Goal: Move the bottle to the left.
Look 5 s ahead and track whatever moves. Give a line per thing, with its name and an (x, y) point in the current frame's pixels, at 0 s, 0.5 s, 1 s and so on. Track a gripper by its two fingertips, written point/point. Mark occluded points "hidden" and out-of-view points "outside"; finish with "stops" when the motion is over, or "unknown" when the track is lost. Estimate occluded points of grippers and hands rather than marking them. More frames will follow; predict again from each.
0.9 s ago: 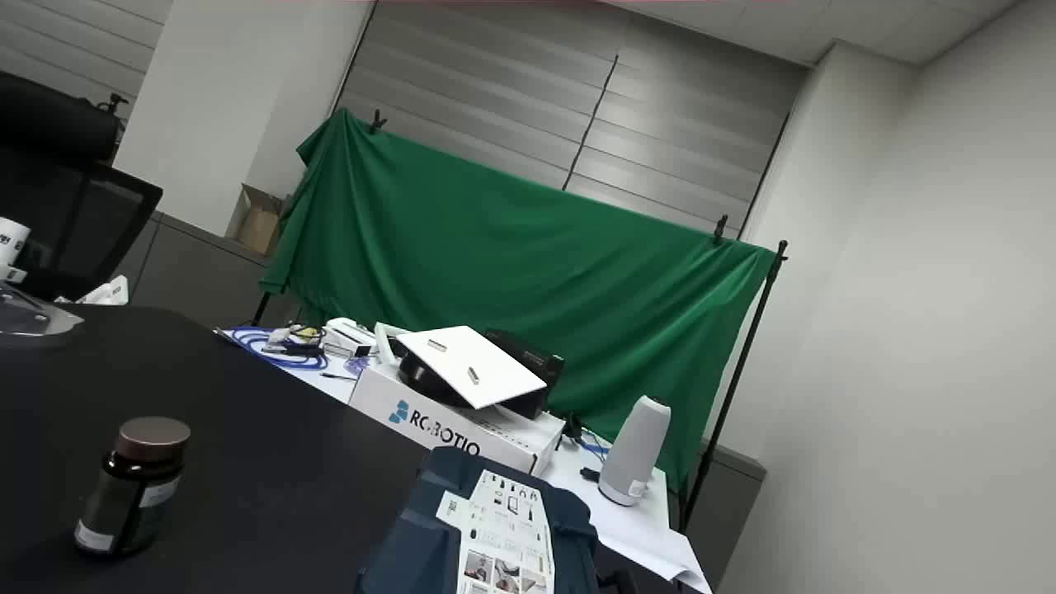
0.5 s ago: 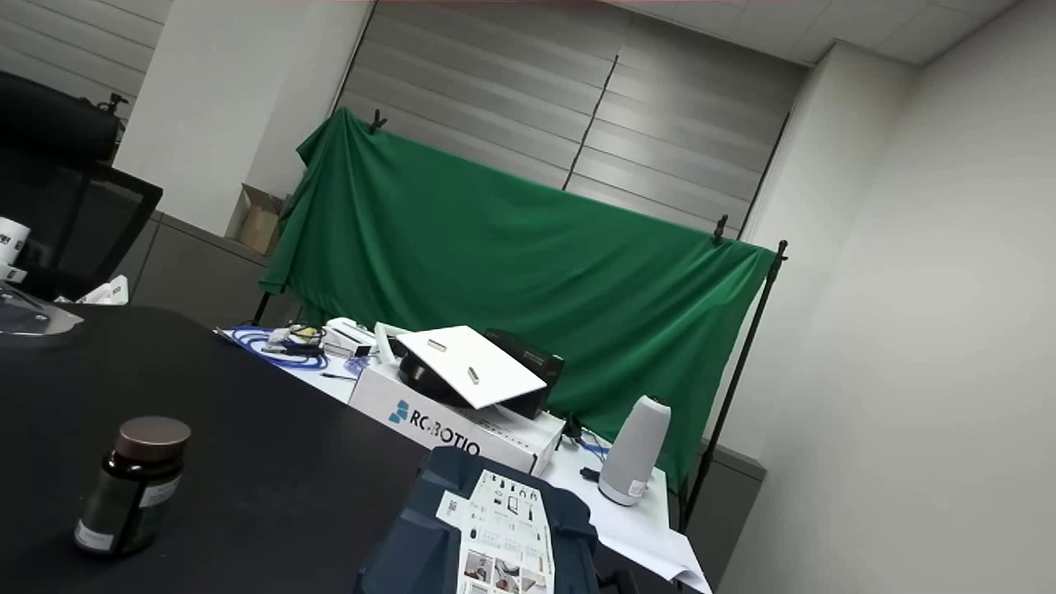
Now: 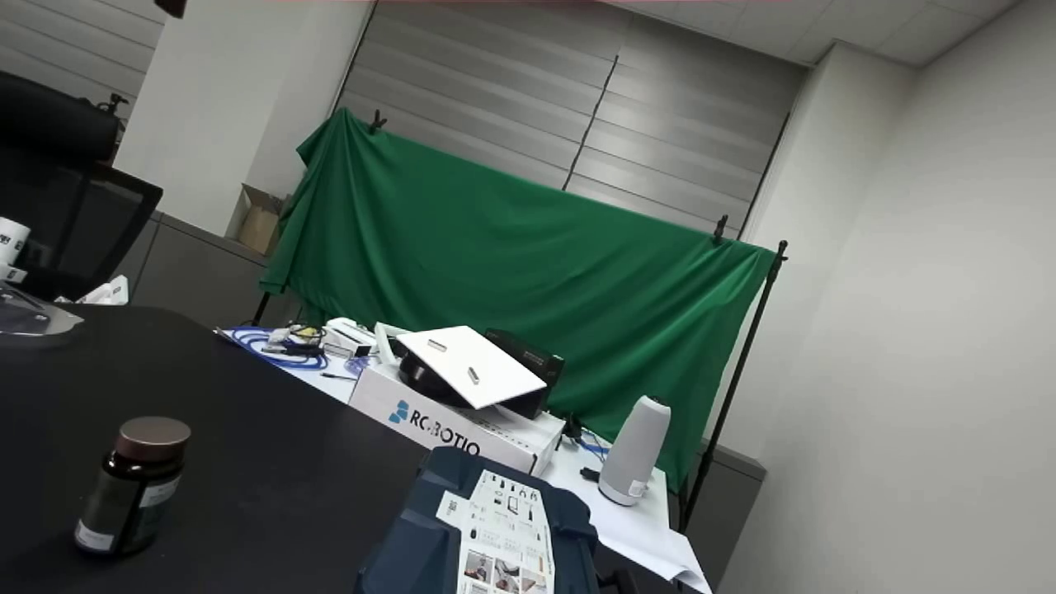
dark brown pill bottle: (134, 487) (134, 487) (134, 487) (134, 487) (134, 487) (134, 487) (134, 487) (134, 487) (125, 484) (160, 396) (176, 290)
gripper: (166, 8)/outside (237, 146)/(151, 114) (246, 265)/(171, 234) (226, 350)/(157, 316) (215, 397)/(149, 362) (205, 425)/(141, 390) (193, 441)/(129, 404) (185, 445)/(122, 408) (164, 451)/(123, 426) (191, 383)/(150, 362) (222, 247)/(177, 228)

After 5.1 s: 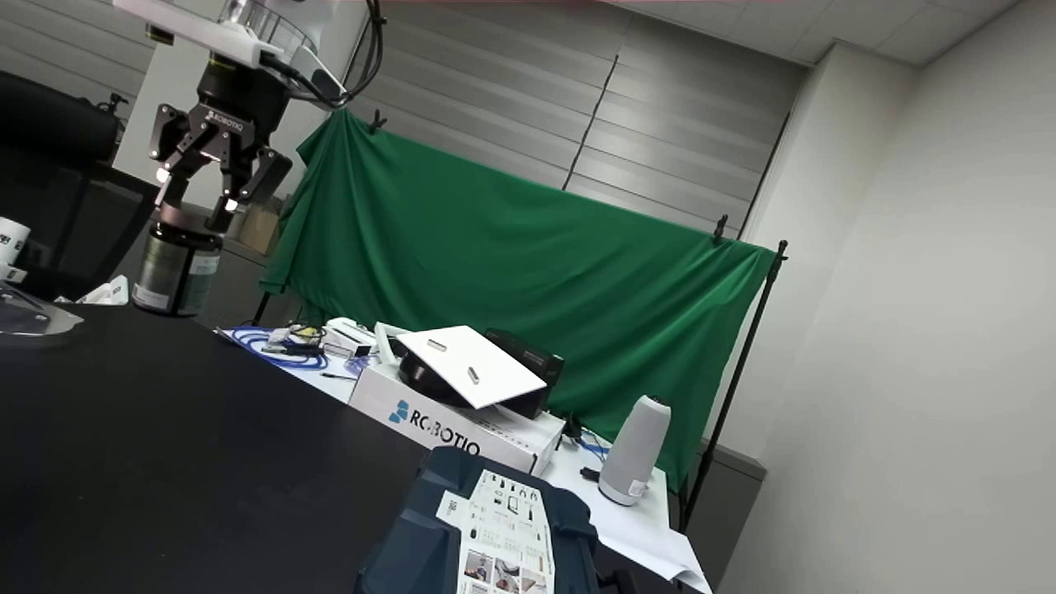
dark brown pill bottle: (178, 261) (173, 256) (183, 259) (256, 281) (328, 299) (337, 312) (328, 346) (328, 379) (326, 405) (324, 421) (323, 422)
gripper: (215, 229)/(170, 209) (211, 224)/(166, 204) (212, 226)/(166, 205) (294, 254)/(254, 236) (360, 276)/(324, 261) (362, 292)/(328, 279) (355, 328)/(322, 315) (356, 361)/(323, 348) (354, 391)/(321, 378) (356, 404)/(319, 389) (386, 350)/(336, 331)

